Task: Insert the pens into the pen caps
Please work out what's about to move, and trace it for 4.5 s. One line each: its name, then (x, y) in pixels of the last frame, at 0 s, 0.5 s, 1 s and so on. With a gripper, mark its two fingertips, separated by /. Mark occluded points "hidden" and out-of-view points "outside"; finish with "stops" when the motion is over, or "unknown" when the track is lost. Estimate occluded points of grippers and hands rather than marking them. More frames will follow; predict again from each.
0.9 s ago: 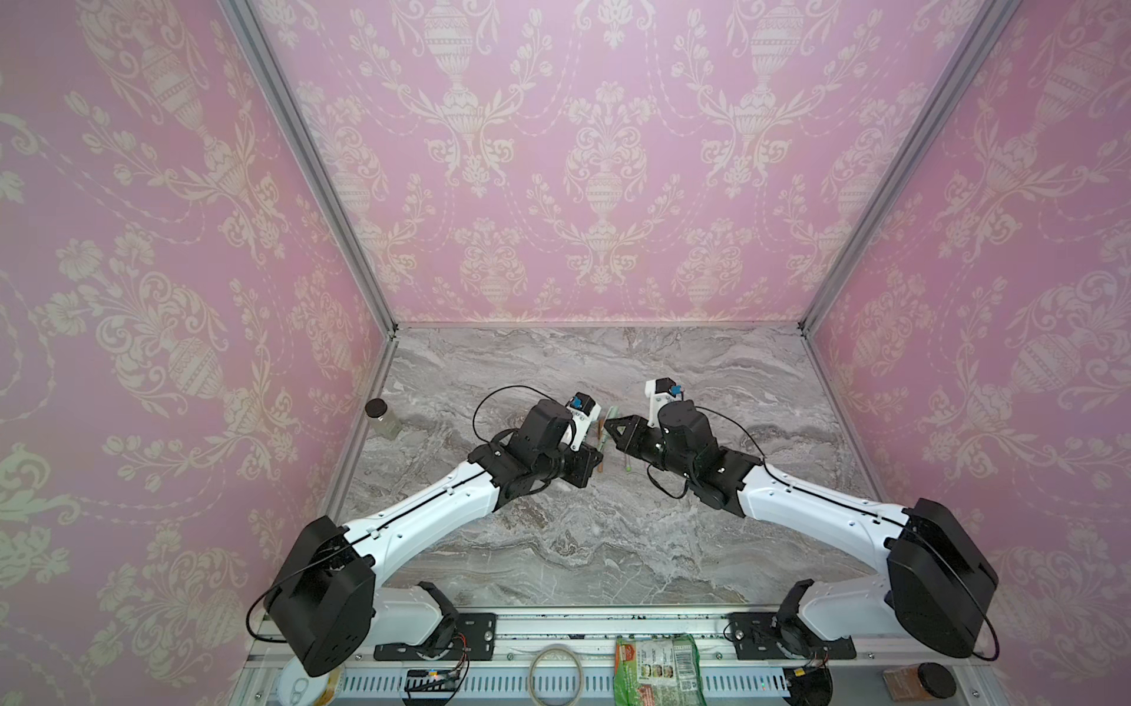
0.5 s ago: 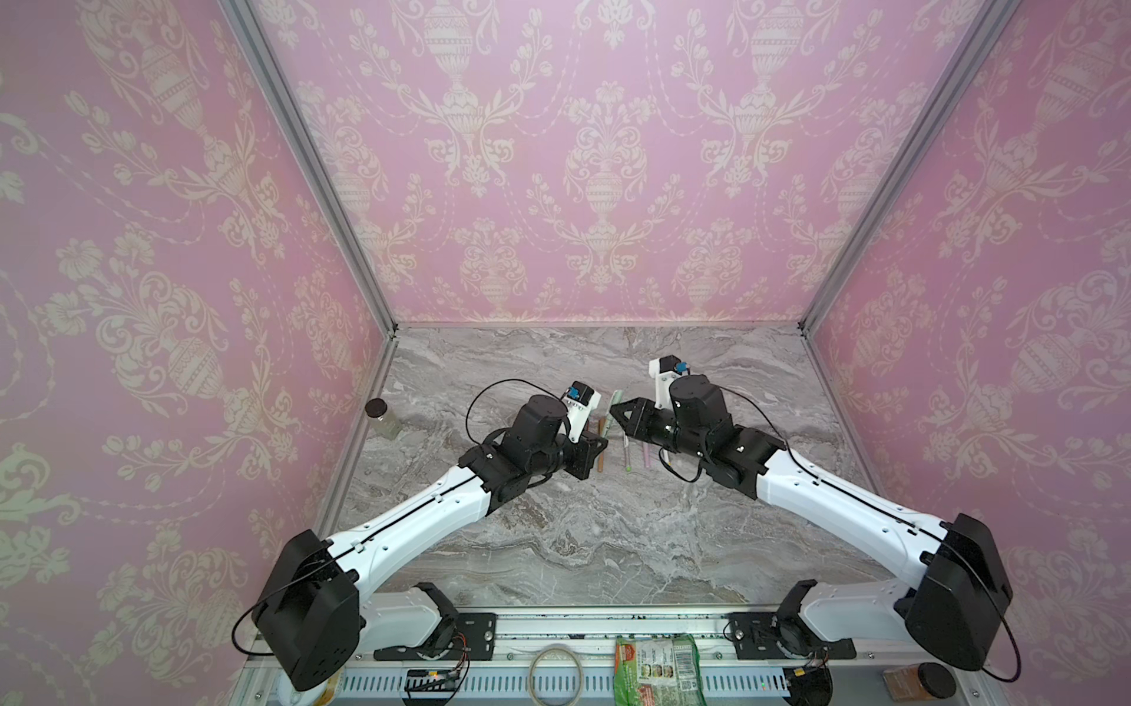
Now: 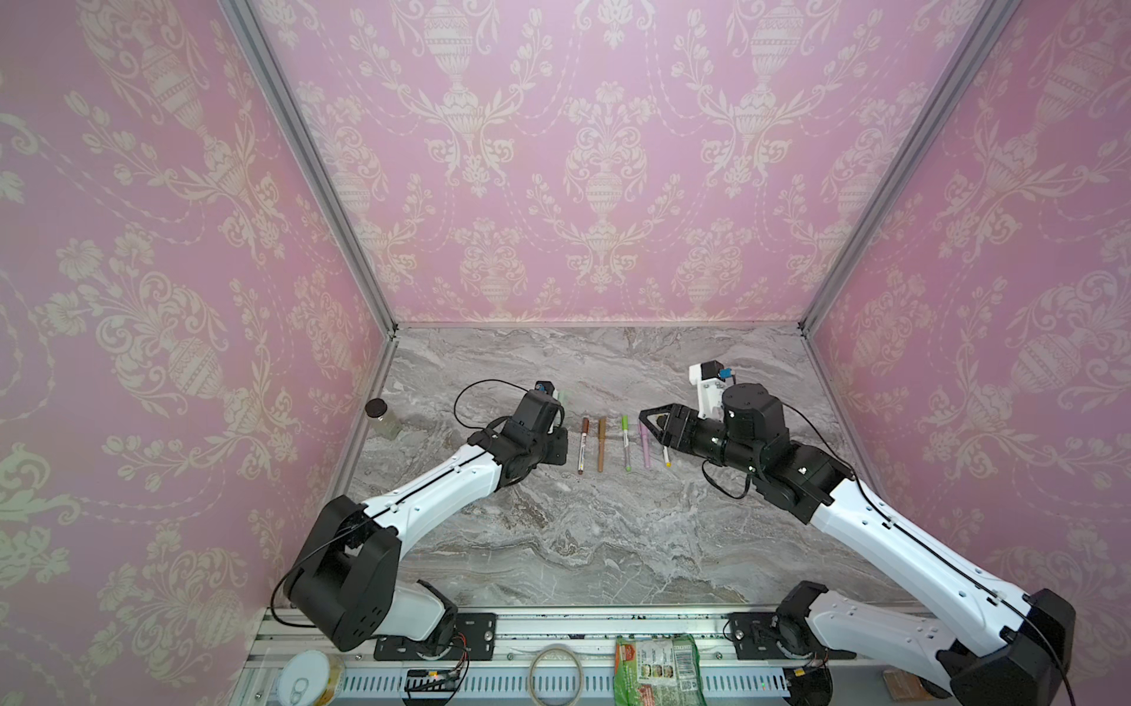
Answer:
robot's left gripper: (553, 440)/(558, 440) (561, 444)/(566, 444) (558, 452)/(562, 452) (556, 458)/(560, 458) (553, 458)/(564, 457) (520, 360)/(558, 363) (387, 432)/(430, 408) (403, 448)/(445, 430) (435, 427)/(477, 423) (434, 422)/(477, 419)
robot's right gripper: (641, 414)/(657, 420) (660, 433)/(677, 441) (663, 435)/(679, 443) (666, 434)/(682, 442) (672, 435)/(689, 445) (756, 399)/(779, 416) (809, 458)/(826, 481) (751, 434)/(778, 442) (723, 410)/(758, 411) (718, 415)/(758, 415)

